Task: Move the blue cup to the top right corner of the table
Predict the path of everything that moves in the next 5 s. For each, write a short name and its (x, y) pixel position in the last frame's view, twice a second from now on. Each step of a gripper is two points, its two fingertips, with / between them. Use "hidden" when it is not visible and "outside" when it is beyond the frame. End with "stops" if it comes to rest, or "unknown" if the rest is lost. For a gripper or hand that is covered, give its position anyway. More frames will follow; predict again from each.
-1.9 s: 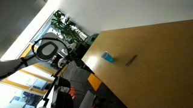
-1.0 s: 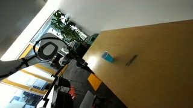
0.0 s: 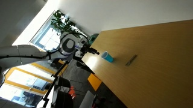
blue plastic cup: (107, 57) (107, 57) (107, 57) (107, 57) (107, 57) (107, 57) (108, 57) (108, 56) (109, 51) (113, 40) (117, 35)
gripper: (99, 54)/(95, 53) (104, 54)/(99, 54) (107, 55)/(102, 55) (110, 55)/(105, 55) (111, 55)/(106, 55) (111, 55)/(107, 55) (110, 56)/(108, 56) (109, 55)/(108, 55) (109, 50)/(109, 50) (114, 39)/(114, 39) (118, 34)/(118, 34)

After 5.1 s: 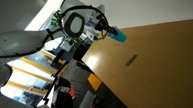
blue plastic cup: (117, 34) (122, 28) (129, 23) (139, 21) (149, 22) (157, 25) (162, 30) (166, 36) (169, 41) (171, 44) (172, 44)
gripper: (118, 34)/(117, 34) (119, 32)/(119, 31) (128, 24)/(128, 24) (138, 24)/(137, 24) (146, 28)/(146, 27) (154, 31)/(154, 30) (160, 36)/(160, 35) (164, 41)/(164, 40) (169, 46)/(169, 45) (170, 48)/(170, 44) (170, 51)/(171, 40)

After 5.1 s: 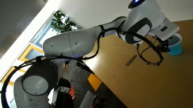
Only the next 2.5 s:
gripper: (169, 51)/(171, 39) (168, 48)/(170, 34) (153, 34)/(151, 20) (121, 39)/(117, 29) (108, 47)/(103, 38) (107, 48)/(103, 39)

